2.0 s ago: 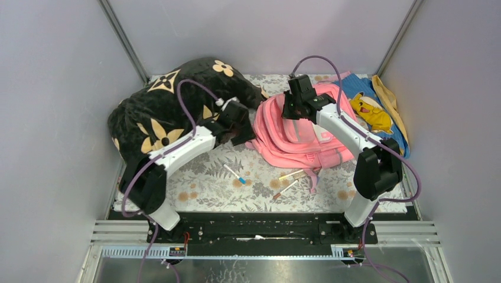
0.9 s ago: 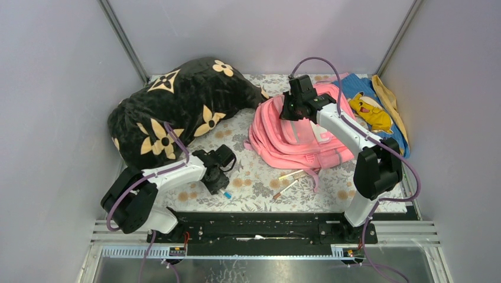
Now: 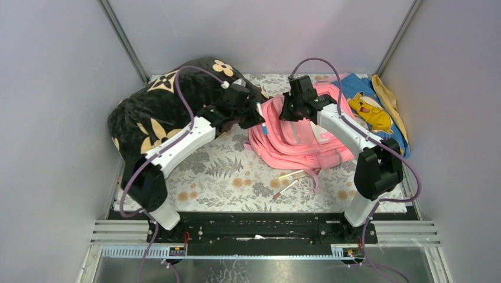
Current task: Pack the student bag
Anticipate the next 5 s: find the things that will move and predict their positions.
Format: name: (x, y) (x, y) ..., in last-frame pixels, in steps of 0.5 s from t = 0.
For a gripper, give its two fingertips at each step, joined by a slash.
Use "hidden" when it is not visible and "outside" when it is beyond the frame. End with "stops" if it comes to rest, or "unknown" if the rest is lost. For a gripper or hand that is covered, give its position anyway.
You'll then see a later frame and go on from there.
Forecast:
white marker with blue cap: (262, 120) (275, 124) (281, 128) (282, 129) (282, 129) (282, 129) (282, 129) (282, 129) (283, 127) (283, 127) hidden
white marker with brown cap: (285, 189) (285, 189) (285, 189) (285, 189) (285, 189) hidden hidden (275, 186) (265, 151) (275, 129) hidden
robot's left gripper: (263, 122)/(263, 122) (276, 124)/(276, 124) (275, 123)/(282, 119) (262, 127)/(268, 125) (266, 177)/(278, 182) (274, 188)/(286, 195) (282, 190)/(283, 191) (276, 191)/(276, 191) (255, 149)/(255, 149) (276, 122)/(276, 122) (274, 119)/(281, 114)

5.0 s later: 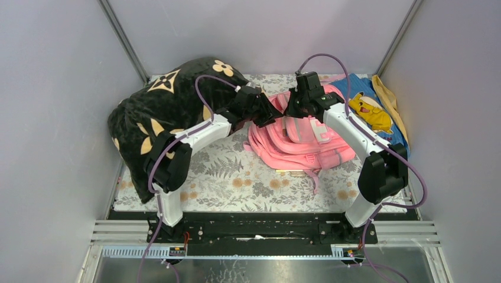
white marker with yellow cap: (290, 170) (290, 170) (290, 170) (292, 170) (293, 170) (293, 173) (293, 174) hidden (260, 181) (255, 180) (261, 141)
robot's left gripper: (274, 119)/(281, 114) (265, 140)/(275, 144) (270, 167)/(279, 177) (275, 165)/(283, 175) (278, 171)/(284, 179) (281, 176)/(286, 184) (284, 172)/(288, 176) (268, 181)/(269, 182) (256, 179)/(265, 185) (261, 178)/(261, 178) (259, 142)/(259, 142)

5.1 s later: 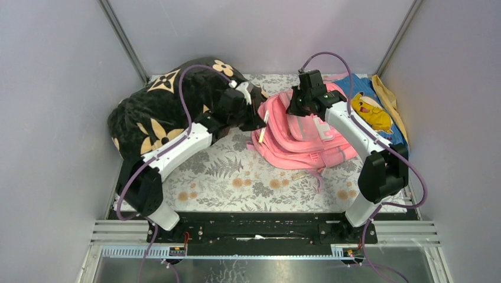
white marker with yellow cap: (264, 127) (280, 126) (283, 122) hidden hidden hidden hidden hidden hidden hidden hidden
small beige eraser: (298, 177) (298, 177) (298, 177) (298, 177) (298, 177) (298, 177) hidden hidden (274, 135) (281, 107) (285, 120)
robot's left gripper: (266, 125)/(266, 125) (280, 123)/(280, 123) (281, 112)/(285, 111) (266, 115)/(272, 114) (279, 165)/(288, 172) (288, 173)/(297, 182) (291, 174)/(298, 181) (294, 178)/(294, 178) (271, 138)/(271, 138) (279, 111)/(279, 111) (278, 118)/(283, 117)

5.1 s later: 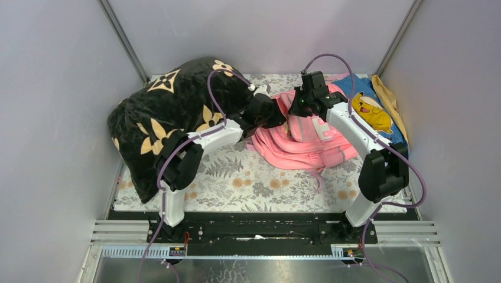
white marker with purple cap: hidden hidden hidden hidden hidden hidden hidden (260, 180) (251, 173) stops
robot's left gripper: (276, 119)/(283, 118) (260, 128)/(268, 128) (251, 135)/(259, 135) (245, 137)/(254, 136) (245, 138)/(253, 137) (242, 137)/(250, 136) (239, 139)/(248, 138) (219, 150)/(225, 147) (223, 160)/(236, 156) (242, 173)/(254, 171) (253, 169)/(253, 169)
robot's right gripper: (290, 112)/(290, 112) (289, 110)/(294, 112) (316, 134)/(321, 136) (319, 170)/(330, 174) (322, 173)/(328, 176) (322, 175)/(322, 175) (291, 191)/(291, 191) (257, 180)/(257, 180) (259, 148)/(267, 146) (280, 126)/(288, 126) (277, 122)/(286, 121)

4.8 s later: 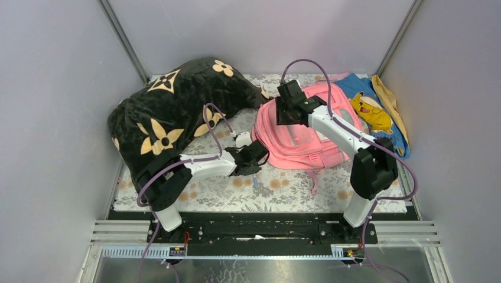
pink backpack: (307, 127) (307, 127) (307, 128) (305, 128) (305, 128) (305, 128) (305, 128) (304, 128) (300, 132) (295, 140) (291, 145)
white marker with purple cap: (254, 173) (249, 173) (254, 152) (272, 131) hidden hidden hidden hidden hidden hidden hidden
robot's left gripper: (252, 169)/(253, 169) (248, 168)/(248, 168) (253, 143)/(253, 143) (274, 128)/(274, 128) (283, 114)/(283, 114) (275, 123)/(284, 119) (266, 114)/(273, 111) (263, 104)/(271, 101) (269, 122)/(277, 121) (276, 152)/(283, 152) (272, 143)/(282, 145)
robot's right gripper: (279, 121)/(287, 121) (273, 129)/(281, 127) (280, 123)/(280, 123) (287, 119)/(287, 119) (285, 120)/(285, 120) (285, 122)/(285, 122) (285, 121)/(285, 121) (296, 126)/(313, 129) (324, 155)/(339, 166) (327, 144)/(337, 152) (326, 126)/(340, 135)

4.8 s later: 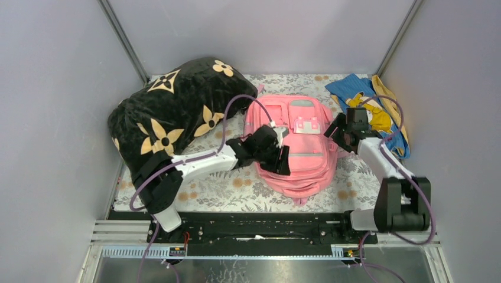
robot's left gripper: (279, 169)/(289, 172) (255, 131)/(264, 136) (264, 147)/(265, 157) (266, 149)/(265, 159) (263, 152)/(262, 161) (264, 149)/(264, 160) (264, 148)/(264, 159) (267, 148)/(267, 158) (266, 151)/(266, 159) (266, 157)/(266, 158) (264, 161)/(264, 161)
robot's right gripper: (326, 134)/(339, 143) (316, 137)/(328, 145) (311, 151)/(323, 159) (309, 153)/(322, 162) (307, 153)/(319, 161) (306, 152)/(316, 161) (306, 152)/(316, 161) (309, 152)/(320, 161) (309, 153)/(321, 162) (309, 153)/(321, 162) (317, 153)/(331, 162)

